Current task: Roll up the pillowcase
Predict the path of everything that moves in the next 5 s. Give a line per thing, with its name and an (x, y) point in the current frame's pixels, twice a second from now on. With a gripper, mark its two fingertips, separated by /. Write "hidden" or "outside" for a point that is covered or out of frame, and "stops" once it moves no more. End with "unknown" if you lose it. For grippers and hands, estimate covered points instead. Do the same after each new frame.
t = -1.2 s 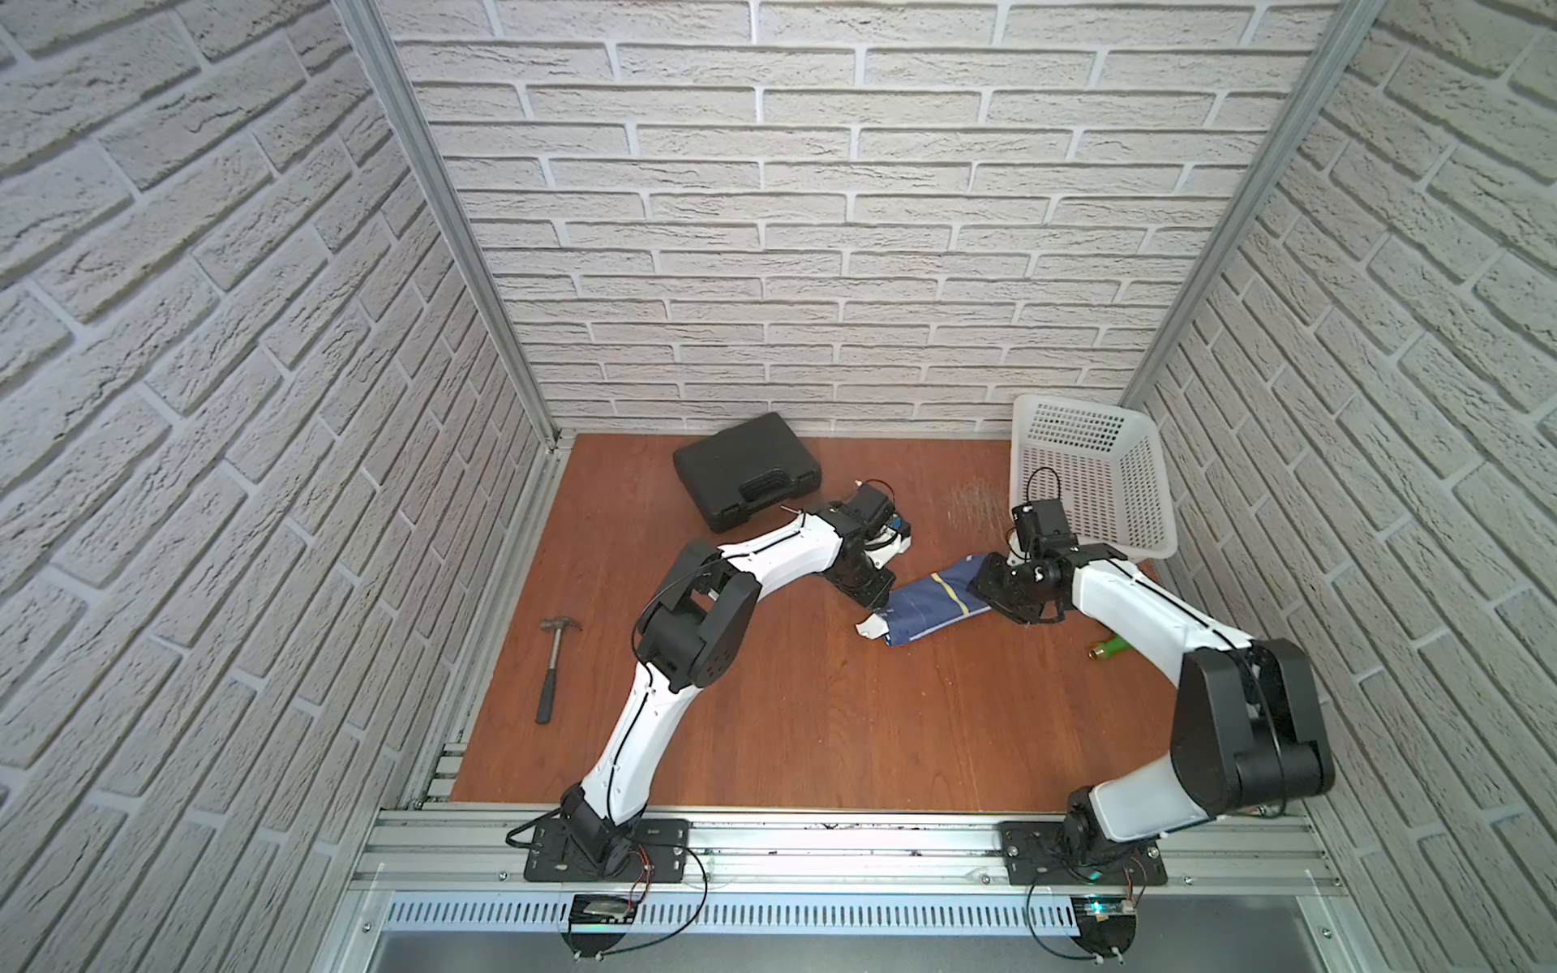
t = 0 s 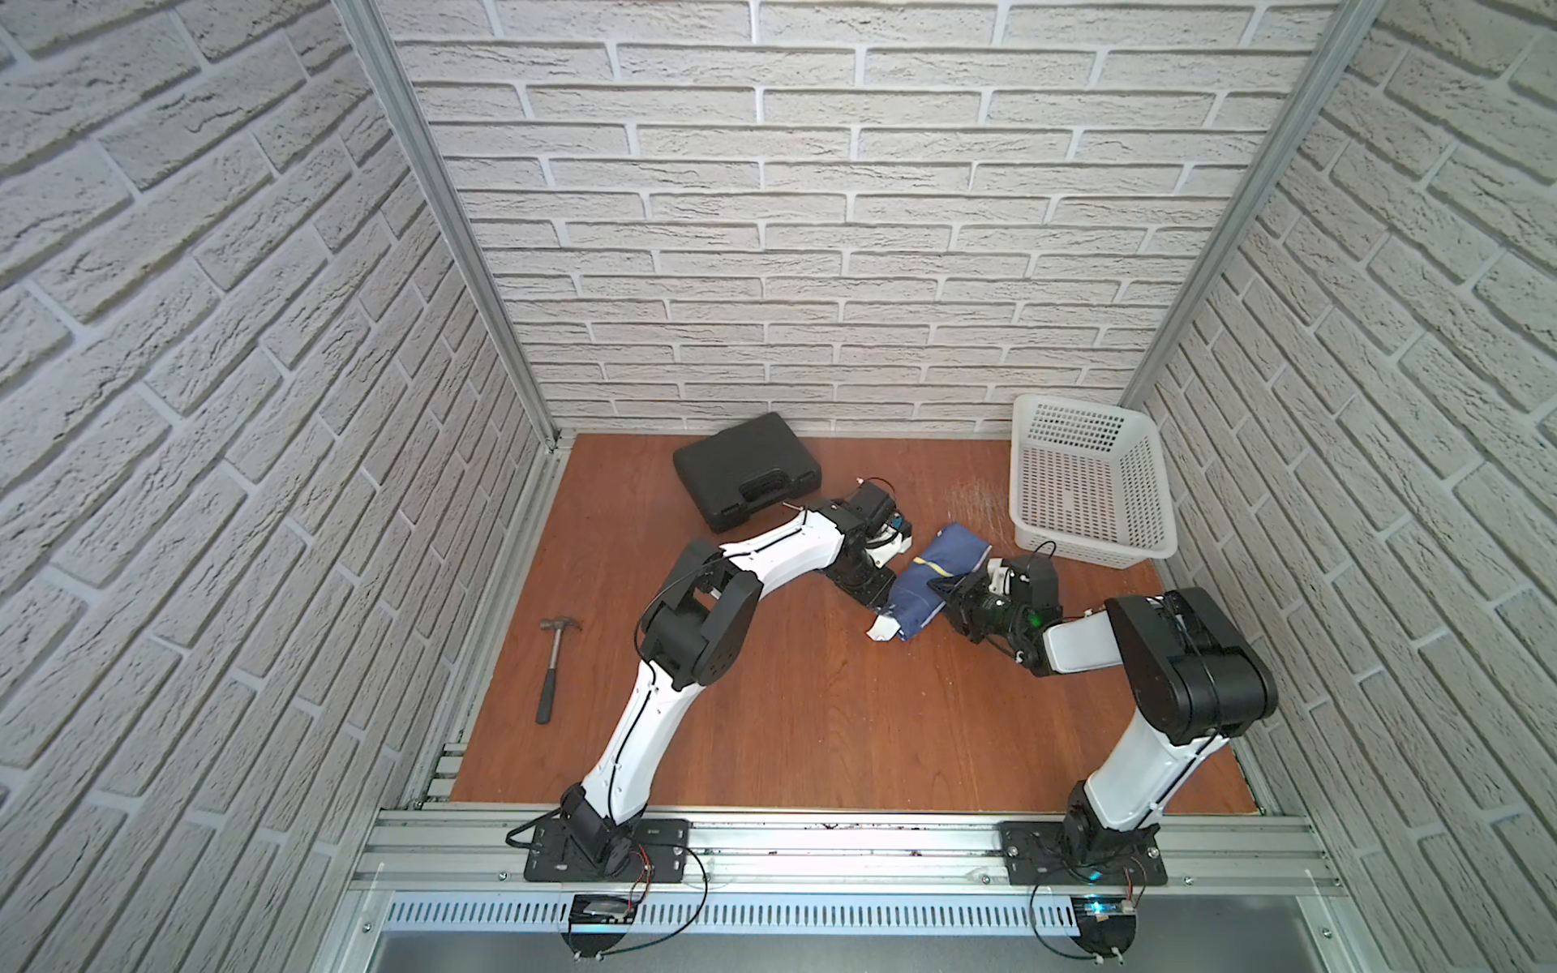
blue rolled pillowcase: (937, 579) (937, 579) (1000, 493) (1049, 466) (1052, 468) (1045, 479) stops
robot's left gripper: (870, 594)/(884, 604) (860, 588)/(884, 602) (836, 516)/(875, 533) (831, 520)/(876, 537) (827, 526)/(876, 543) (838, 521)/(886, 534) (834, 522)/(881, 534) (746, 519)/(797, 528) (662, 557)/(716, 563) (608, 575)/(668, 579) (604, 583)/(663, 587)
robot's right gripper: (928, 585)/(933, 600) (933, 587)/(934, 589) (986, 510)/(987, 512) (1065, 473)/(1067, 474) (1058, 469)/(1060, 470) (1048, 487)/(1053, 490) (1055, 471)/(1101, 481) (1049, 465)/(1099, 474) (993, 537)/(1043, 535) (994, 561)/(1049, 558) (1004, 541)/(1062, 542)

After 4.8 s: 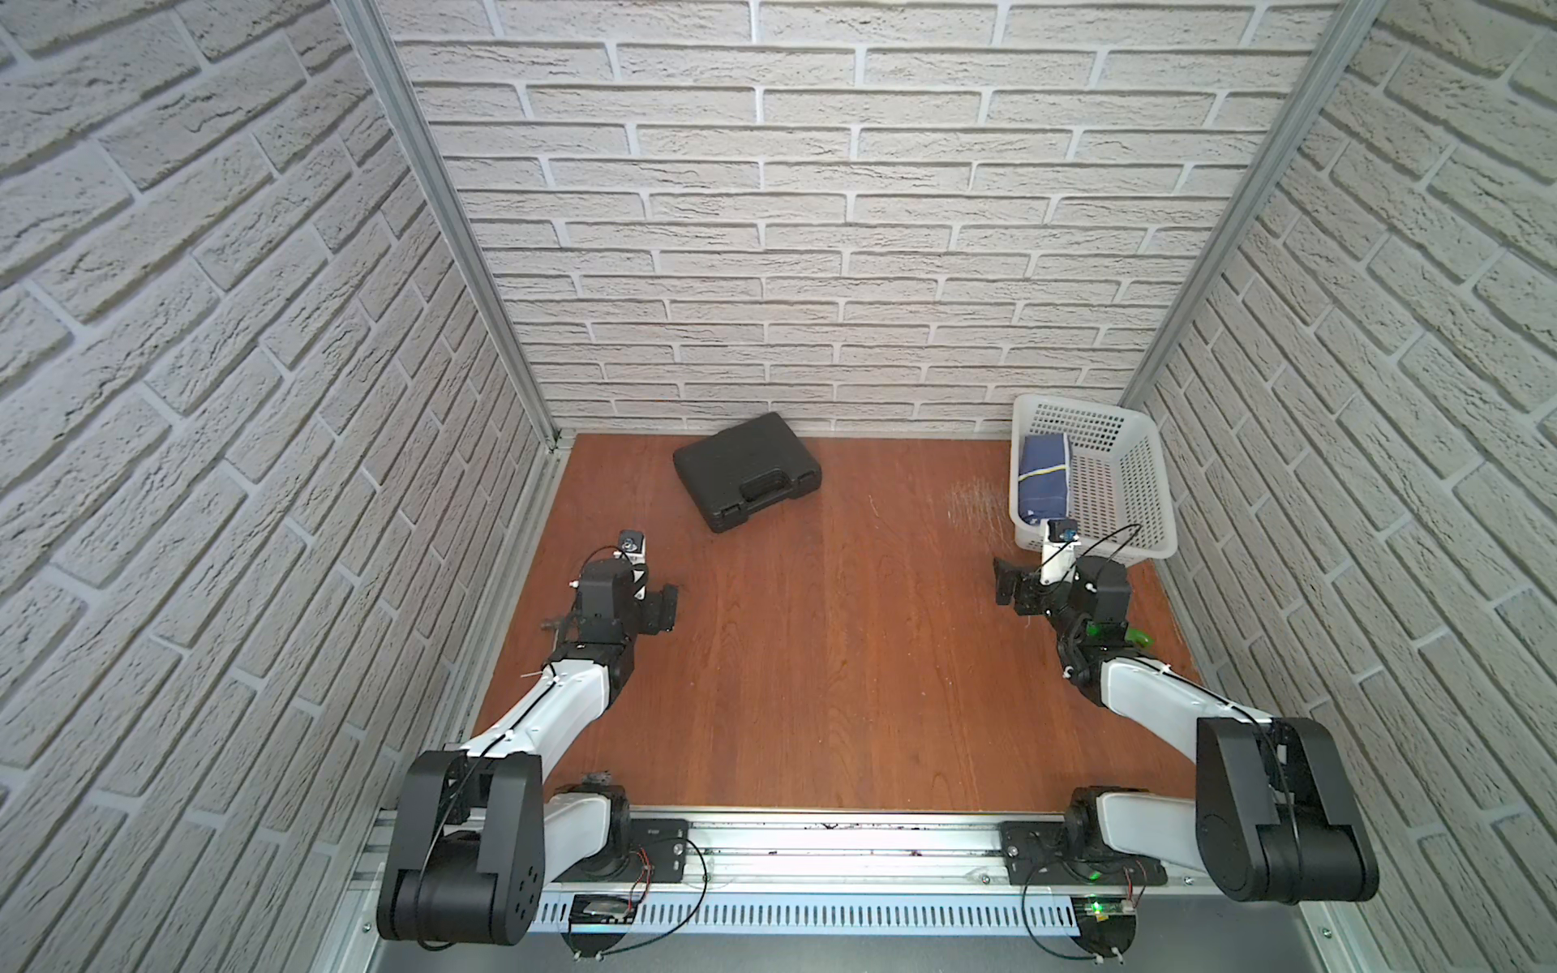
robot's left gripper: (603, 583)/(662, 588) (612, 573)/(669, 579) (614, 572)/(671, 579) (622, 579)/(677, 586) (627, 573)/(681, 582) (633, 572)/(685, 582) (631, 561)/(685, 571) (641, 542)/(695, 551) stops
robot's right gripper: (994, 561)/(1050, 558) (1043, 468)/(1100, 481) (1039, 433)/(1072, 457) (1037, 441)/(1065, 466) (1033, 449)/(1061, 473) (1023, 447)/(1049, 470) (1033, 439)/(1068, 462) (1005, 539)/(1058, 542) stops

